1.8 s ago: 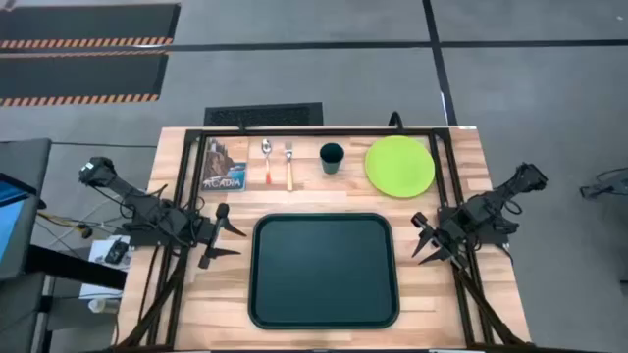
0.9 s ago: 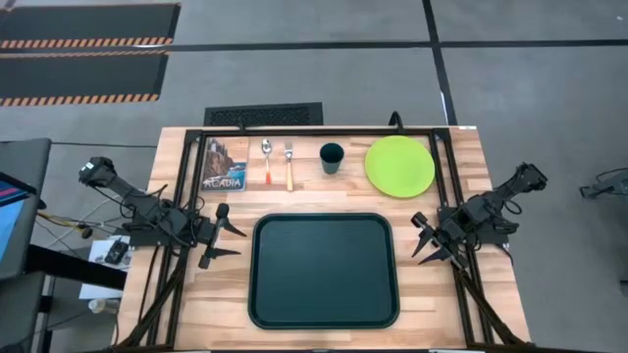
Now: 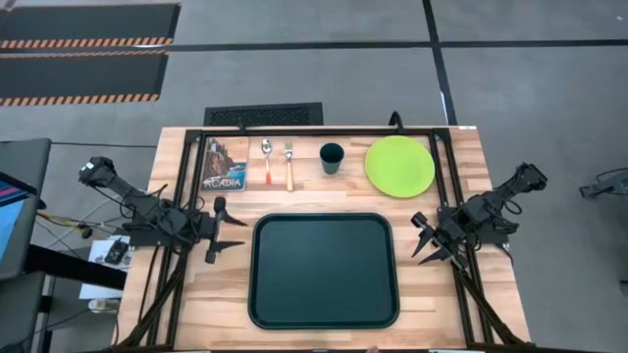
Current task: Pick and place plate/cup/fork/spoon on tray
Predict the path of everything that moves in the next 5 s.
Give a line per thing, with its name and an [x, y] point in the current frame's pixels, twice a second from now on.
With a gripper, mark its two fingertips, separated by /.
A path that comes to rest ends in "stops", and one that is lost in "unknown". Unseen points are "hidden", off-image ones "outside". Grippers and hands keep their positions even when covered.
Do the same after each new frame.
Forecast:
robot's left gripper: [248, 227]/[245, 242] [247, 219]/[247, 235] [244, 209]/[243, 225] [237, 189]/[239, 198] [230, 173]/[231, 177] [245, 197]/[240, 201] [267, 180]/[271, 185] [274, 154]/[287, 156] [283, 174]/[295, 176] [284, 177]/[295, 179] [288, 176]/[290, 176]
robot's right gripper: [421, 265]/[413, 257] [421, 265]/[413, 257] [421, 265]/[413, 257] [414, 258]/[408, 249] [420, 249]/[414, 241] [420, 212]/[416, 204] [417, 208]/[413, 201] [406, 200]/[405, 193] stops

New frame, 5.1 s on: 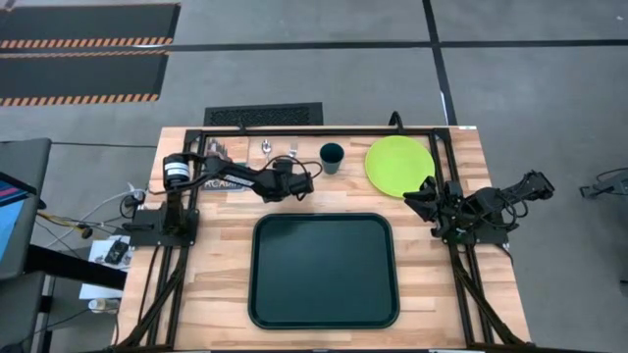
fork with wooden handle: [291, 167] [291, 170] [309, 197] [326, 225] [350, 247] [346, 246] [350, 251] [352, 259] stops
robot's left gripper: [288, 175]/[291, 176] [289, 173]/[292, 174] [311, 204]/[314, 205] [323, 238]/[325, 239] [347, 264]/[350, 266] [346, 270]/[350, 271] [350, 262]/[353, 263] [349, 272]/[352, 273] [348, 273]/[351, 273] [345, 276]/[348, 276] [346, 278]/[356, 280]

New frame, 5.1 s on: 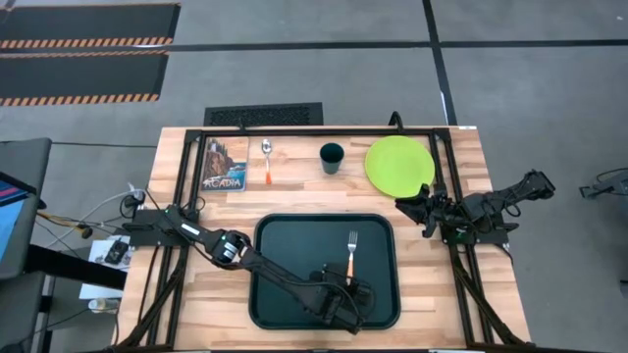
robot's left gripper: [347, 277]/[357, 280] [346, 274]/[358, 277] [337, 272]/[348, 276] [318, 276]/[318, 276] [317, 283]/[317, 283] [273, 266]/[273, 266] [283, 262]/[283, 262] [290, 262]/[290, 262] stops
robot's right gripper: [396, 205]/[395, 200] [396, 205]/[395, 200] [397, 214]/[395, 210] [392, 220]/[392, 220] [384, 222]/[384, 222] [377, 232]/[377, 231] [373, 238]/[373, 238] [361, 245]/[362, 244] [358, 250]/[359, 250] [352, 260]/[353, 259] [353, 260]/[354, 259]

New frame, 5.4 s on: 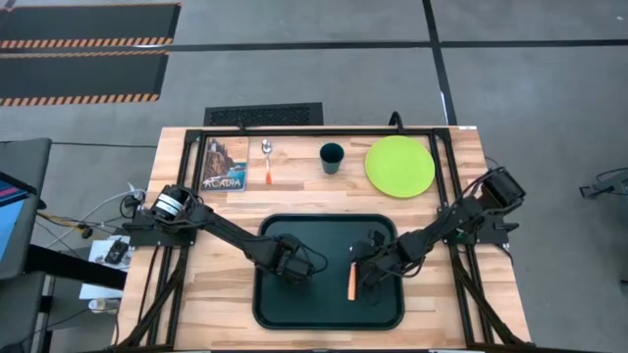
fork with wooden handle: [353, 268] [353, 268] [352, 268] [355, 269] [358, 272] [360, 272] [371, 266] stops
robot's right gripper: [352, 263]/[352, 263] [350, 265]/[350, 265] [351, 267]/[351, 267] [354, 271]/[354, 271] [361, 270]/[361, 270] [363, 270]/[363, 269] [368, 266]/[368, 265] [369, 261]/[369, 260] [383, 263]/[384, 262] stops

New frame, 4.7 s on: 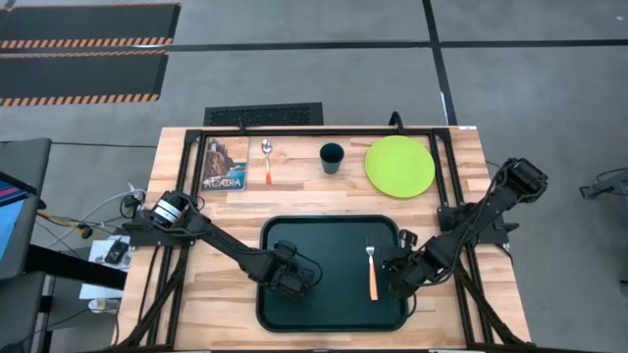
robot's left gripper: [293, 268]/[293, 268] [292, 251]/[292, 251] [270, 183]/[279, 188] [253, 159]/[264, 161] [253, 157]/[263, 157] [258, 164]/[268, 164] [262, 172]/[272, 171] [265, 175]/[265, 175] [269, 174]/[269, 174] [269, 170]/[270, 170] [265, 174]/[277, 176]
robot's right gripper: [384, 265]/[385, 263] [381, 267]/[381, 265] [372, 264]/[374, 256] [369, 262]/[373, 252] [371, 269]/[375, 260] [369, 271]/[372, 263] [368, 271]/[372, 263] [368, 271]/[371, 264] [363, 268]/[366, 261] [348, 246]/[352, 239] [348, 245]/[352, 239]

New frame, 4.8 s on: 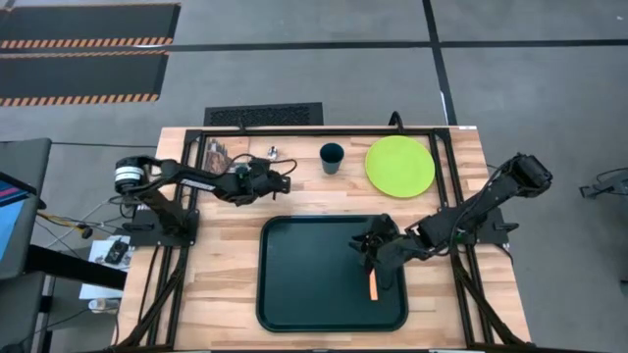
spoon with orange handle: [271, 168] [270, 166] [269, 167] [274, 175] [284, 192] [289, 198] [289, 199] [290, 205] [291, 232] [291, 243] [291, 243]
robot's left gripper: [270, 170]/[277, 171] [262, 174]/[272, 175] [267, 174]/[267, 174] [273, 174]/[273, 174] [284, 198]/[284, 198] [287, 205]/[287, 205] [287, 205]/[287, 205] [288, 205]/[288, 205] [287, 205]/[287, 205] [289, 223]/[292, 227] [298, 234]/[304, 244]
robot's right gripper: [348, 245]/[352, 239] [348, 246]/[352, 240] [348, 246]/[352, 240] [346, 240]/[350, 234] [329, 210]/[335, 202] [304, 194]/[312, 185] [290, 193]/[299, 184] [291, 183]/[300, 174] [296, 185]/[298, 183] [325, 219]/[328, 211] [324, 236]/[330, 226]

